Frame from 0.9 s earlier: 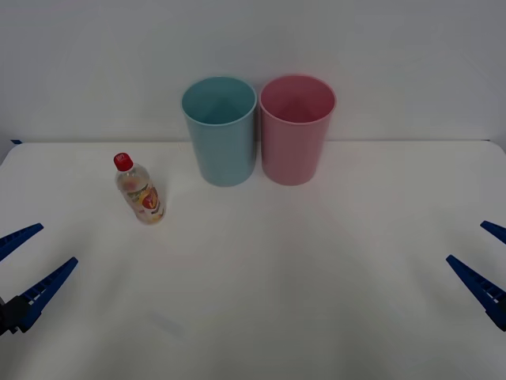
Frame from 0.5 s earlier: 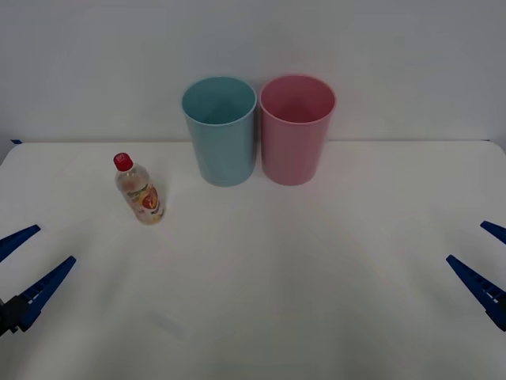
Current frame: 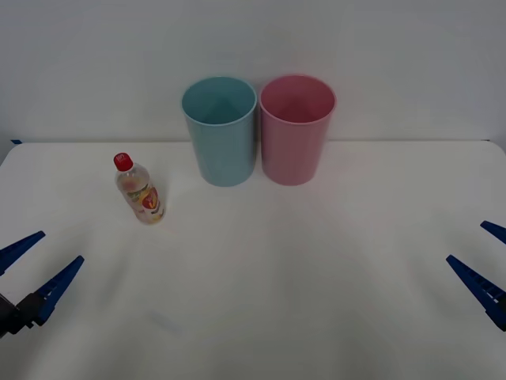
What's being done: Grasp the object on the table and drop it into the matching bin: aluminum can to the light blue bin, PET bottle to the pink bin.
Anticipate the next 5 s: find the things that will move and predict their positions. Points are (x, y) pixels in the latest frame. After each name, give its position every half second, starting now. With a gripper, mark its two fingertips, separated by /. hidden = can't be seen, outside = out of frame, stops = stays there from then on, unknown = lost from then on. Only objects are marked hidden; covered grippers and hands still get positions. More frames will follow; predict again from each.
PET bottle with red cap: (140, 191) (140, 191) (140, 191) (140, 191) (140, 191) (140, 191) (140, 190) (137, 182) (128, 158) (121, 123) (116, 73)
robot's left gripper: (79, 259)/(42, 236) (93, 257)/(51, 241) (117, 237)/(77, 227) (138, 216)/(100, 208) (153, 198)/(116, 192) (164, 187)/(129, 181) (156, 184)/(139, 181) (151, 183)/(143, 181) (145, 164)/(136, 163) (137, 119)/(129, 119) (132, 68)/(125, 68)

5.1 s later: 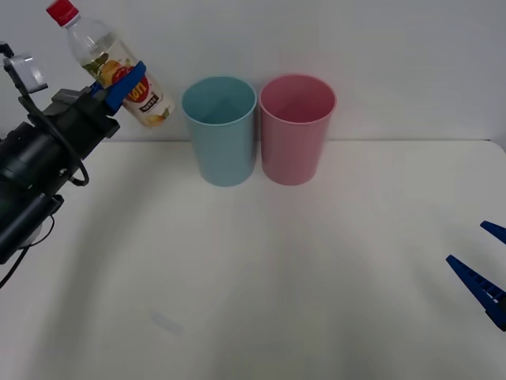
PET bottle with red cap: (115, 66) (170, 39) (241, 29) (292, 33) (305, 47) (292, 127) (292, 132) stops
robot's left gripper: (137, 62)/(130, 62) (188, 32)/(180, 30) (259, 26)/(249, 22) (310, 31)/(299, 26) (326, 34)/(305, 26) (324, 37)/(278, 21) (265, 41)/(224, 26) (182, 65)/(146, 47) (103, 112)/(67, 88) (43, 178)/(5, 143) (22, 234)/outside

